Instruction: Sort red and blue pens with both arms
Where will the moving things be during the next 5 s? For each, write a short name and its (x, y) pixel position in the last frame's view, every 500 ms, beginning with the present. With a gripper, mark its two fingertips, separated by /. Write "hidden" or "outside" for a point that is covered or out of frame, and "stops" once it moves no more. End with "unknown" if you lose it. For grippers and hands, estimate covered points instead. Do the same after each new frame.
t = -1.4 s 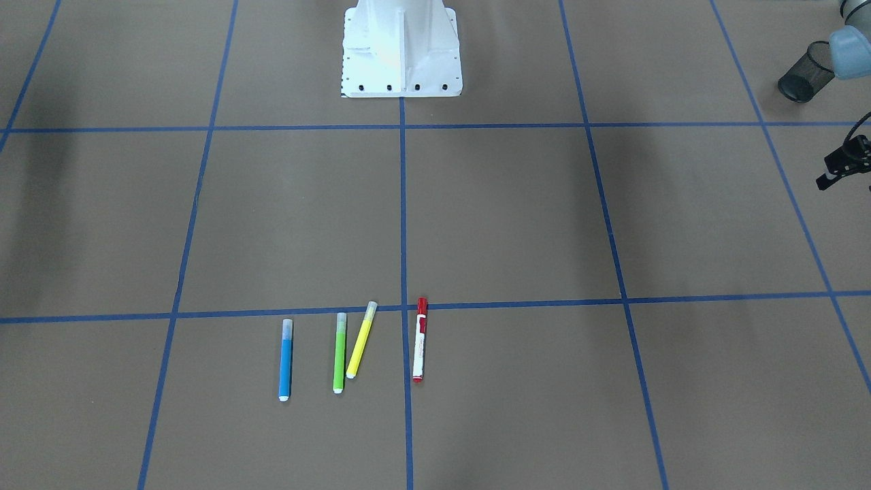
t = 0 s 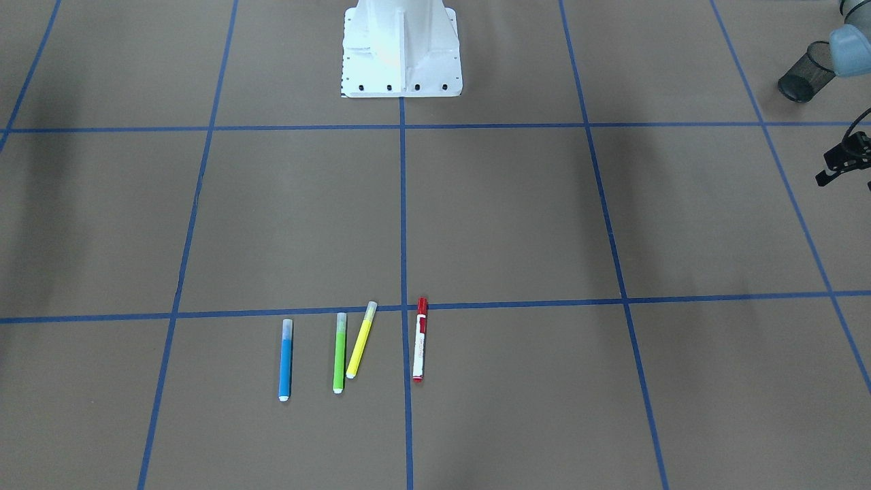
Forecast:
robot's left gripper: (865, 191)/(818, 184) (862, 191)/(815, 183) (846, 193)/(801, 184) (825, 184)/(783, 172) (745, 221)/(697, 206) (596, 249)/(545, 237) (500, 290)/(450, 279) (461, 304)/(412, 294) (450, 317)/(407, 308) (437, 316)/(411, 311) (430, 318)/(422, 316)
robot's right gripper: outside outside outside outside outside outside outside outside outside stops

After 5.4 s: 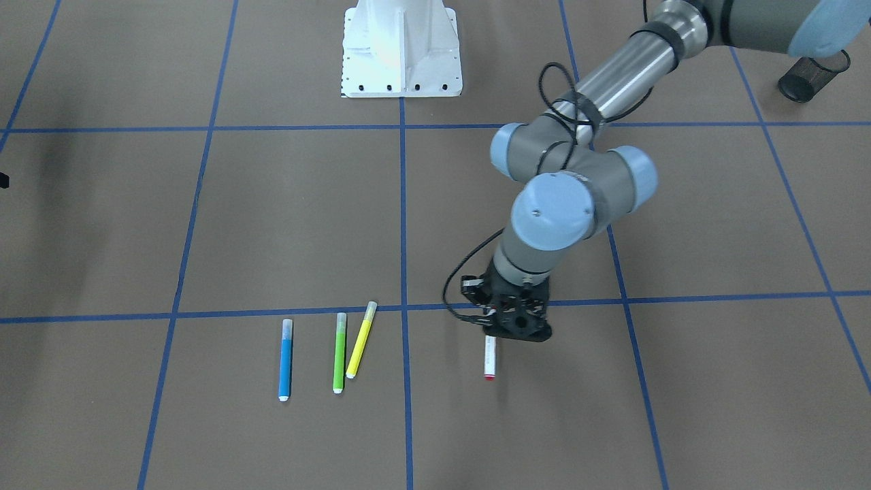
red and white marker: (490, 338) (624, 312) (759, 287) (856, 268) hidden hidden hidden hidden (849, 19) (840, 23) (830, 40)
robot's left gripper: (489, 310)/(480, 309) (634, 300)/(625, 300) (791, 277)/(782, 278) outside outside outside outside (866, 10)/(862, 14) outside/(847, 3) (841, 1)/(839, 5) (840, 6)/(838, 10)
robot's right gripper: (4, 185)/outside (8, 185)/outside (13, 185)/outside (28, 193)/outside (89, 208)/(37, 219) (127, 211)/(76, 222) (191, 222)/(140, 228) (240, 237)/(188, 241) (265, 244)/(214, 249) (272, 247)/(220, 252) (274, 252)/(222, 256)

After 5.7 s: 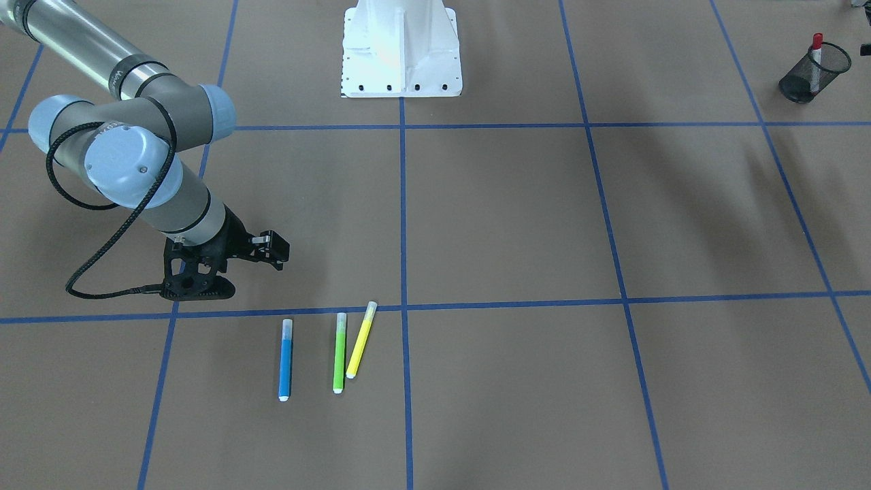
blue marker: (286, 359) (286, 359) (286, 359) (286, 359) (286, 359) (286, 359) (286, 359) (284, 361) (238, 361) hidden hidden
robot's left gripper: (870, 30)/(858, 50) outside outside outside outside/(870, 162) outside/(870, 161) outside/(870, 161) outside/(870, 161) outside/(869, 162) outside/(861, 164) outside/(845, 168)
robot's right gripper: (280, 266)/(228, 269) (281, 283)/(230, 286) (288, 299)/(239, 301) (297, 317)/(249, 317) (304, 328)/(259, 329) (304, 332)/(268, 333) (297, 334)/(280, 334) (295, 334)/(285, 334) (268, 331)/(258, 331) (145, 322)/(136, 320) outside

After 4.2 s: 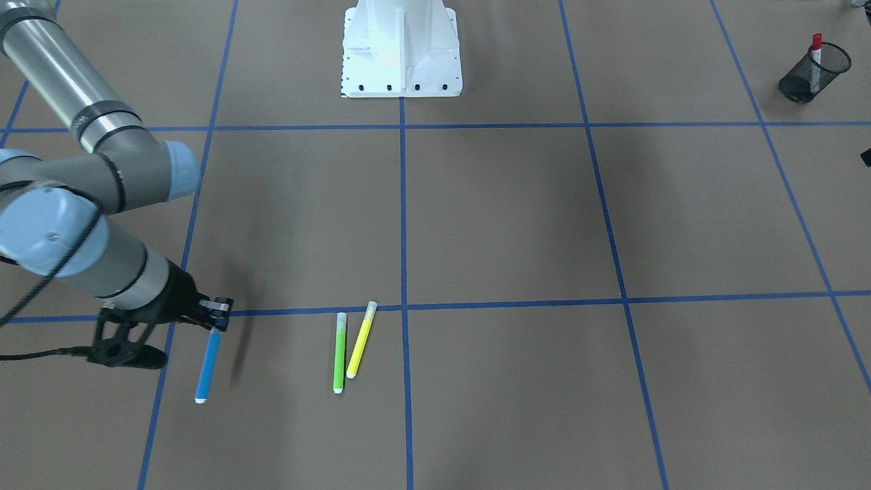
robot's left gripper: outside/(865, 163) outside/(854, 166) outside/(838, 170) (870, 177)/(829, 172) (866, 178)/(824, 174) (852, 189)/(809, 183) (844, 199)/(801, 191) (843, 201)/(800, 193) (842, 201)/(798, 191) (841, 195)/(796, 184) (841, 194)/(795, 183)
robot's right gripper: (224, 327)/(214, 327) (77, 317)/(69, 315) outside outside outside outside outside outside outside outside outside

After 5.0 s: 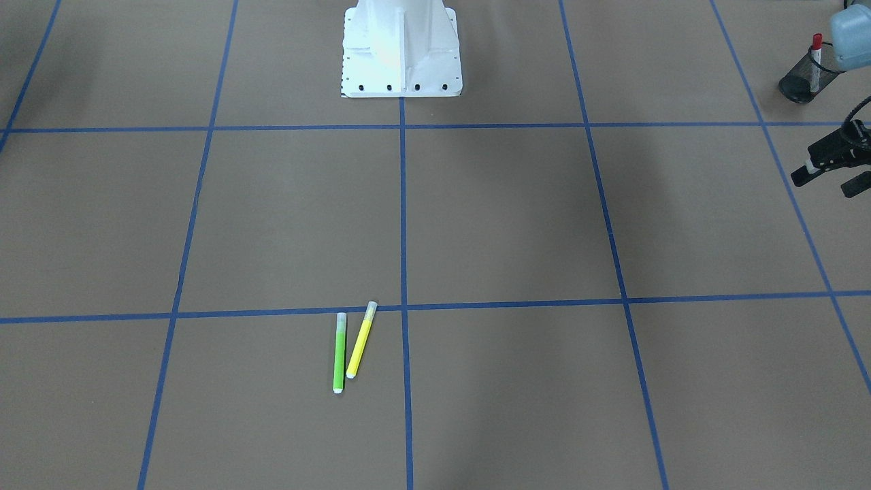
robot's left gripper: (841, 194)/(795, 183) (841, 193)/(796, 183) (853, 194)/(807, 187) (860, 186)/(813, 181) (869, 184)/(822, 179) outside/(849, 179) outside/(856, 173) outside/(853, 166) outside/(851, 164) outside/(844, 162) outside/(841, 162)

